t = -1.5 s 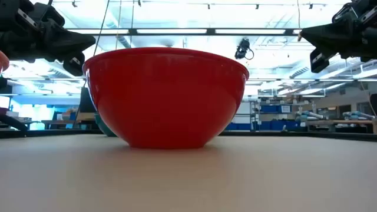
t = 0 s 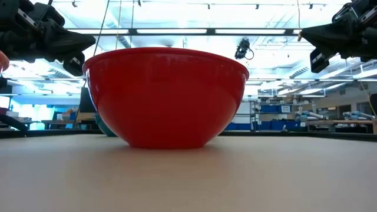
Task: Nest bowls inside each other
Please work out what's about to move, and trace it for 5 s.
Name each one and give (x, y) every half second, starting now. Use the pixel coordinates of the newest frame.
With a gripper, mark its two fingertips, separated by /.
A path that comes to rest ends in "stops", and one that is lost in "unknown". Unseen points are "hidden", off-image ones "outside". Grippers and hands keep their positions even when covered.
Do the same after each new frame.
robot's left gripper: (93, 40)/(93, 40) (94, 40)/(93, 39) (97, 26)/(96, 26) (97, 18)/(96, 17) (110, 49)/(110, 48) (112, 58)/(115, 50) (113, 64)/(117, 55) (112, 66)/(118, 58) (115, 72)/(122, 65) (117, 72)/(123, 64) (116, 65)/(119, 54)
robot's right gripper: (300, 34)/(299, 35) (300, 34)/(299, 35) (296, 38)/(295, 39) (295, 47)/(295, 48) (274, 43)/(274, 45) (229, 75)/(234, 79) (218, 101)/(233, 105) (211, 111)/(226, 115) (211, 112)/(223, 116) (214, 109)/(215, 110) (222, 101)/(225, 101)

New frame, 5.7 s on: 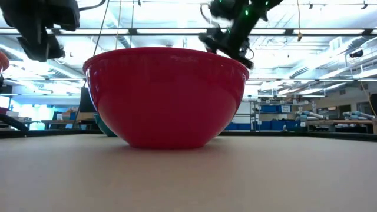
orange bowl: (2, 62) (2, 62) (2, 62) (2, 62) (5, 75) (8, 92) (21, 15) (134, 22) hidden hidden hidden
robot's left gripper: (44, 61)/(37, 47) (55, 49)/(58, 34) (39, 54)/(38, 39) (35, 52)/(31, 37) (36, 53)/(33, 39) (36, 53)/(34, 39) (37, 54)/(35, 40) (53, 55)/(53, 42) (72, 48)/(73, 35) (72, 48)/(74, 35) (91, 50)/(93, 37)
robot's right gripper: (202, 69)/(215, 76) (139, 5)/(144, 21) outside outside outside outside outside outside (172, 57)/(173, 58) (157, 53)/(163, 61) (182, 21)/(191, 30)

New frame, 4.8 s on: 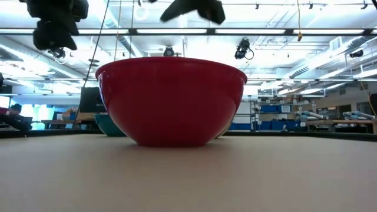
large red bowl: (171, 101) (171, 101) (171, 101) (171, 101) (171, 101) (166, 97) (148, 87) (137, 81) (148, 85) stops
yellow-green bowl: (206, 124) (206, 124) (206, 124) hidden hidden (212, 122) hidden hidden (151, 21) (122, 25) hidden
robot's left gripper: (76, 49)/(78, 36) (99, 70)/(106, 61) (102, 82)/(113, 75) (107, 88)/(117, 82) (110, 86)/(120, 80) (110, 86)/(120, 80) (114, 77)/(123, 70) (118, 48)/(124, 41) (110, 55)/(116, 49) (109, 59)/(116, 53) (113, 71)/(120, 67)
robot's right gripper: (152, 5)/(163, 22) (222, 67)/(229, 69) (232, 109)/(238, 111) (221, 108)/(227, 112) (219, 108)/(225, 112) (226, 121)/(228, 121) (205, 65)/(206, 66) (214, 78)/(215, 79) (188, 40)/(188, 42) (187, 67)/(189, 70) (193, 56)/(202, 69)

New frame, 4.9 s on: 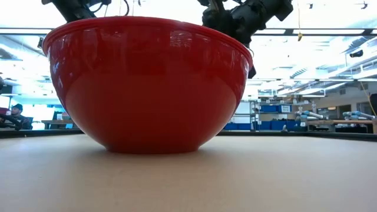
robot's left gripper: (112, 69)/(119, 64) (109, 90)/(116, 89) (96, 117)/(104, 117) (108, 126)/(110, 126) (137, 74)/(137, 73) (159, 41)/(160, 41) (162, 39)/(162, 39) (162, 41)/(165, 38) (155, 41)/(162, 31) (153, 44)/(160, 35) (151, 46)/(156, 39)
robot's right gripper: (190, 60)/(197, 71) (206, 29)/(214, 42) (207, 39)/(216, 51) (206, 42)/(215, 54) (191, 11)/(197, 24) (200, 2)/(208, 9) (188, 21)/(196, 25) (195, 42)/(196, 42) (197, 40)/(198, 42) (183, 72)/(185, 76) (181, 78)/(194, 90)

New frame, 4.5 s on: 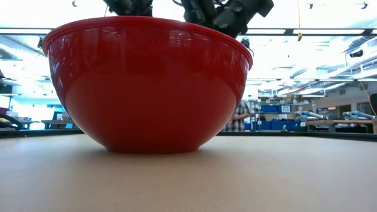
robot's left gripper: (153, 44)/(160, 35) (151, 46)/(156, 39) (162, 34)/(164, 23) (173, 15)/outside outside outside outside outside outside outside outside
robot's right gripper: (183, 72)/(185, 76) (181, 78)/(194, 90) (256, 60)/(271, 68) (318, 61)/(323, 68) outside outside outside outside/(348, 11) outside outside outside

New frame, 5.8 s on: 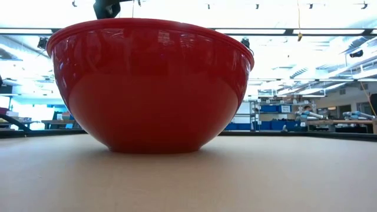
robot's left gripper: outside outside outside (114, 4)/outside (104, 19)/(103, 5) (106, 15)/(105, 0) (111, 2)/outside outside outside (115, 11)/(115, 11) (118, 29)/(118, 29)
robot's right gripper: outside outside outside (210, 36)/(211, 38) (171, 79)/(173, 80) (181, 71)/(195, 82) outside/(220, 5) outside outside outside (272, 6)/(272, 6)

